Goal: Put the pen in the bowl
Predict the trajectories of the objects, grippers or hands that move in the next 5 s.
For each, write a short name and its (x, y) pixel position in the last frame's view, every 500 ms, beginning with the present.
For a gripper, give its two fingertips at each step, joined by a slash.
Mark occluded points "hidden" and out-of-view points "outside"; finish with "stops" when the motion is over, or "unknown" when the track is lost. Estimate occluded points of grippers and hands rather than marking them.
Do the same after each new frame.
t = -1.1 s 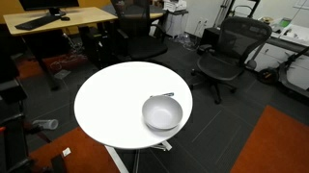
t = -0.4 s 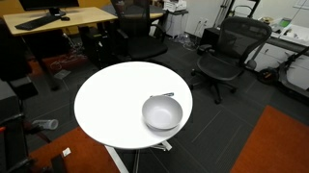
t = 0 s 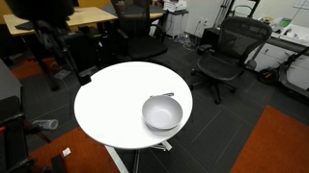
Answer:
gripper: (86, 82)/(64, 65) (136, 63)/(116, 52) (160, 65)/(144, 56) (171, 72)/(157, 64) (173, 82)/(160, 74) (172, 87)/(160, 78) (170, 91)/(158, 83) (170, 94)/(158, 86) (169, 97)/(157, 89) (167, 99)/(158, 92) (164, 96)/(161, 94)

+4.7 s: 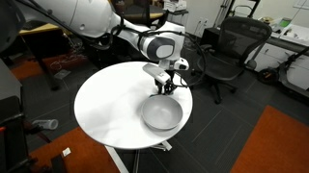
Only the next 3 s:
teal pen: (162, 95) (164, 87) (166, 80) (170, 81) (174, 83) (165, 100) (162, 114)
gripper: (165, 97)/(160, 93) (164, 94)/(162, 92) (170, 78)/(167, 77) (180, 69)/(177, 67) (180, 83)/(177, 80) (171, 101)/(169, 98) (168, 107)/(163, 101)

